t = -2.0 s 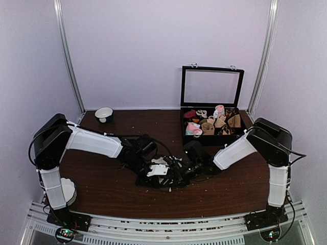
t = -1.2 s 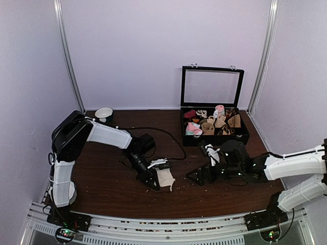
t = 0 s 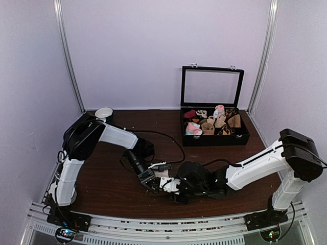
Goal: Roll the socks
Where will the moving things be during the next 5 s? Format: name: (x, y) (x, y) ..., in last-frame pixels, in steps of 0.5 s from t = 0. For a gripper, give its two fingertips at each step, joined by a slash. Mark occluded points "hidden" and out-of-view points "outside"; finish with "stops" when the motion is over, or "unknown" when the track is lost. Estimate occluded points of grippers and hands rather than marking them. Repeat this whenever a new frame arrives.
beige socks with brown stripe: (161, 178) (161, 178) (159, 174) (160, 175) (161, 175) (164, 175) (165, 175) (162, 175) (158, 174) stops
robot's left gripper: (156, 193)/(156, 193) (156, 192)/(156, 193) (147, 178)/(147, 183) (150, 179)/(148, 185) (153, 183)/(152, 188) (160, 184)/(160, 185) (161, 185)/(161, 186) (155, 184)/(155, 184) stops
robot's right gripper: (162, 196)/(164, 188) (163, 195)/(164, 190) (163, 191)/(163, 190) (160, 188)/(160, 188) (161, 188)/(162, 188) (161, 185)/(168, 185) (175, 183)/(186, 180) (197, 164)/(211, 160) (166, 188)/(170, 176) (158, 189)/(159, 181) (159, 187)/(160, 179)

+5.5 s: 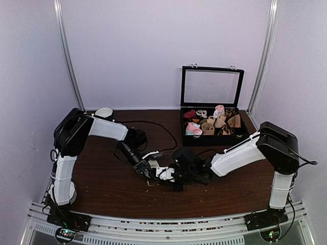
beige socks with brown stripe: (155, 174) (154, 176) (153, 179) (152, 181) (153, 181) (153, 181) (154, 181) (157, 182) (157, 183) (164, 181) (175, 178)
robot's left gripper: (152, 180)/(153, 182) (143, 171)/(144, 172) (153, 167)/(154, 169) (142, 144)/(142, 148) (142, 179)/(140, 184) (149, 186)/(148, 191) (150, 187)/(150, 187) (153, 187)/(153, 188) (153, 188)/(153, 189) (158, 186)/(158, 187) (169, 184)/(169, 184)
robot's right gripper: (160, 184)/(160, 183) (161, 187)/(161, 186) (160, 192)/(160, 192) (155, 193)/(156, 193) (154, 192)/(155, 192) (154, 192)/(155, 192) (157, 187)/(159, 188) (171, 173)/(173, 175) (152, 170)/(152, 170) (166, 168)/(166, 168) (179, 166)/(181, 166)

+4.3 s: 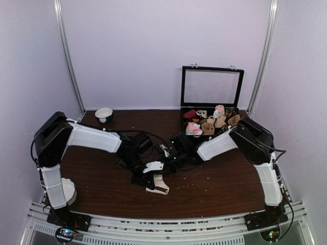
beige socks with brown stripe: (157, 183) (170, 179) (179, 179) (174, 181) (171, 182) (170, 182) (170, 181) (166, 177) (161, 182) (158, 182) (155, 181)
robot's left gripper: (154, 188)/(153, 189) (167, 183)/(167, 184) (169, 184)/(169, 184) (166, 188)/(166, 189) (163, 189)/(163, 189) (163, 189)/(163, 189) (162, 189)/(162, 189) (160, 183)/(157, 188) (149, 174)/(146, 187) (147, 161)/(146, 176) (151, 160)/(147, 179)
robot's right gripper: (152, 171)/(152, 171) (178, 165)/(178, 165) (183, 170)/(189, 170) (196, 165)/(210, 161) (198, 177)/(209, 168) (171, 204)/(172, 191) (169, 192)/(169, 189) (167, 188)/(168, 187) (162, 190)/(162, 190) (162, 187)/(162, 187) (157, 186)/(158, 186)

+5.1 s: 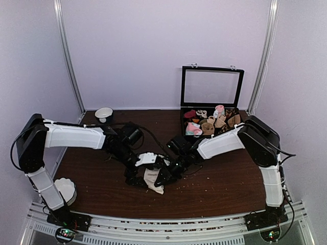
beige socks with brown stripe: (154, 180) (154, 181) (155, 181) (158, 180) (158, 181) (159, 181) (168, 178) (167, 175) (166, 174) (163, 175) (162, 176)
robot's left gripper: (153, 169)/(147, 188) (153, 186)/(149, 195) (153, 184)/(151, 191) (156, 183)/(155, 186) (156, 184)/(155, 186) (156, 184)/(156, 186) (165, 181)/(165, 183) (166, 180)/(166, 181) (164, 180)/(164, 181) (162, 181)/(162, 181) (161, 182)/(161, 183)
robot's right gripper: (156, 186)/(157, 186) (155, 185)/(155, 185) (156, 186)/(157, 186) (160, 185)/(163, 185) (162, 170)/(163, 171) (158, 173)/(158, 173) (176, 169)/(176, 169) (187, 173)/(187, 173) (188, 169)/(191, 167) (182, 174)/(195, 161) (163, 184)/(167, 175)

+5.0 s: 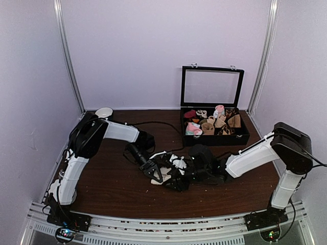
beige socks with brown stripe: (162, 176) (161, 177) (157, 177) (153, 175) (153, 174) (154, 174) stops
robot's left gripper: (161, 182)/(161, 183) (160, 181)/(158, 183) (149, 165)/(148, 179) (152, 168)/(148, 185) (152, 177)/(146, 194) (149, 151)/(146, 171) (116, 133)/(121, 153) (136, 158)/(135, 178) (150, 173)/(146, 186) (153, 173)/(149, 182) (151, 176)/(151, 177)
robot's right gripper: (163, 184)/(167, 175) (164, 181)/(164, 180) (163, 181)/(163, 181) (157, 178)/(158, 178) (158, 177)/(159, 177) (160, 177)/(160, 177) (160, 178)/(161, 178) (160, 178)/(161, 178) (160, 178)/(161, 178) (160, 178)/(160, 178) (161, 176)/(163, 177)

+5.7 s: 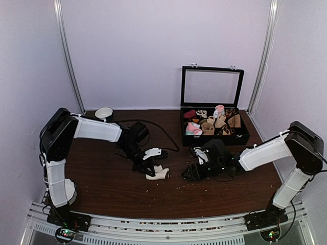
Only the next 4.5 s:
beige socks with brown stripe: (157, 173) (154, 176) (152, 180) (151, 181) (152, 182) (153, 183) (152, 184) (150, 184) (146, 184) (143, 184)
robot's left gripper: (154, 175)/(154, 175) (150, 177)/(150, 177) (149, 181)/(149, 181) (149, 181)/(149, 182) (143, 169)/(142, 177) (146, 167)/(148, 179) (151, 164)/(153, 179) (156, 163)/(157, 180) (153, 159)/(153, 175) (139, 119)/(145, 135)
robot's right gripper: (182, 175)/(192, 173) (183, 165)/(198, 156) (157, 186)/(160, 170) (152, 188)/(152, 179) (152, 185)/(152, 183) (155, 188)/(156, 186) (155, 189)/(156, 187) (152, 191)/(153, 189) (146, 188)/(147, 186) (145, 190)/(146, 189)

